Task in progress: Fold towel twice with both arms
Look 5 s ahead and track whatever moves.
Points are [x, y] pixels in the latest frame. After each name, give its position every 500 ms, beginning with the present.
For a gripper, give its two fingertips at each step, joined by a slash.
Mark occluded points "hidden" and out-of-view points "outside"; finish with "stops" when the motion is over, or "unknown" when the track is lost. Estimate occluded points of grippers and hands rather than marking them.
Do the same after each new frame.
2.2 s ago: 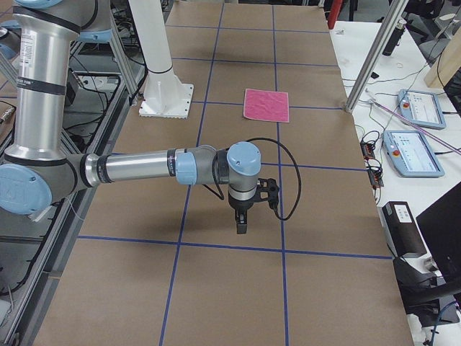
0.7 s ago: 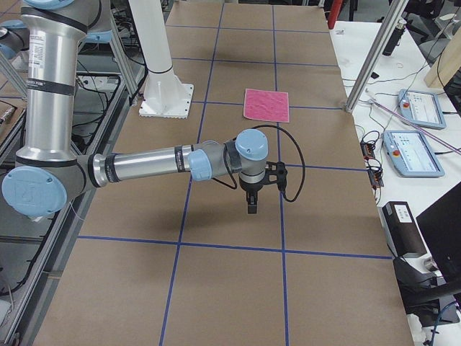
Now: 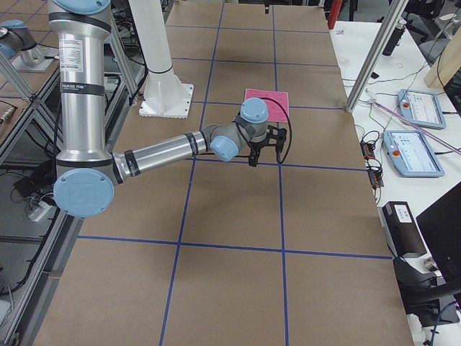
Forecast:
robot's left gripper: [267, 11]/[267, 14] [264, 29]/[267, 32] [259, 50]/[264, 53] [255, 67]/[261, 68] [252, 81]/[258, 82] [250, 85]/[256, 85] [250, 86]/[255, 88] [249, 88]/[253, 89] stops
robot's right gripper: [260, 143]/[255, 163] [263, 120]/[254, 136] [259, 108]/[247, 121] [254, 101]/[242, 113] [251, 95]/[239, 108] stops

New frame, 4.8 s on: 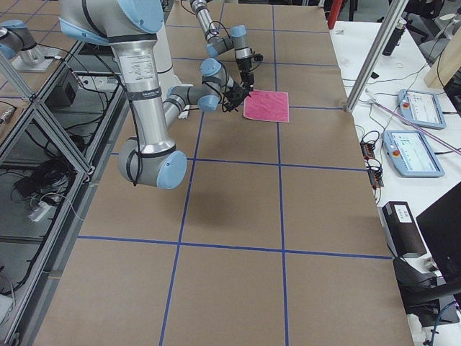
robot's right gripper: [250, 97]/[238, 110] [250, 98]/[238, 111] [249, 98]/[238, 111] [249, 98]/[238, 111] [249, 98]/[238, 111] [249, 99]/[237, 112] [249, 100]/[237, 113] [248, 102]/[236, 115] [238, 109]/[227, 121] [243, 107]/[233, 118] [250, 109]/[242, 118]

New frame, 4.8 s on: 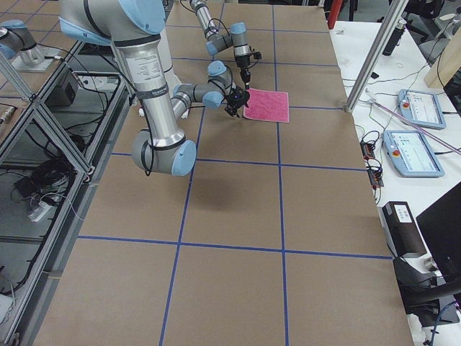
robot's left gripper: [248, 89]/[248, 89] [248, 89]/[248, 89] [248, 89]/[248, 89] [248, 89]/[248, 89] [248, 89]/[248, 89] [248, 88]/[248, 88] [246, 84]/[246, 84] [240, 77]/[240, 77] [242, 77]/[242, 77] [249, 78]/[249, 78] [259, 82]/[259, 82]
robot's right gripper: [247, 108]/[239, 117] [251, 110]/[243, 119] [249, 110]/[242, 118] [247, 113]/[243, 117] [246, 114]/[244, 116] [245, 113]/[245, 113] [242, 109]/[242, 109] [236, 103]/[236, 103] [240, 105]/[240, 105] [249, 107]/[248, 107] [253, 109]/[253, 109]

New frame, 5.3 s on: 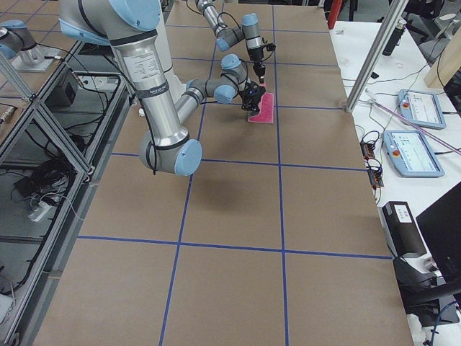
robot's left gripper: [262, 83]/[262, 83] [266, 84]/[267, 84] [269, 87]/[269, 87] [271, 86]/[271, 86] [271, 87]/[272, 87] [272, 86]/[273, 87] [276, 83]/[280, 84] [272, 82]/[279, 84] [268, 82]/[274, 85] [264, 84]/[269, 87] [260, 86]/[265, 88]
robot's right gripper: [258, 111]/[258, 111] [262, 112]/[262, 112] [264, 115]/[264, 115] [267, 113]/[267, 113] [267, 113]/[267, 113] [270, 113]/[269, 115] [278, 111]/[270, 120] [277, 109]/[268, 121] [276, 115]/[270, 129] [276, 122]/[273, 137] [277, 124]/[275, 139]

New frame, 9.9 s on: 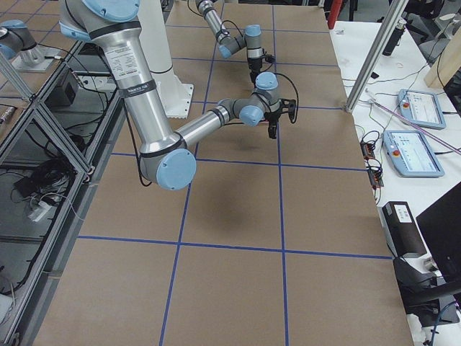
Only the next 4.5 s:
robot's left gripper: [257, 91]/[258, 91] [257, 91]/[257, 91] [256, 88]/[256, 88] [254, 82]/[254, 82] [253, 80]/[253, 80] [254, 82]/[255, 82] [254, 86]/[254, 86] [254, 92]/[254, 92] [258, 97]/[258, 97] [260, 99]/[261, 99]

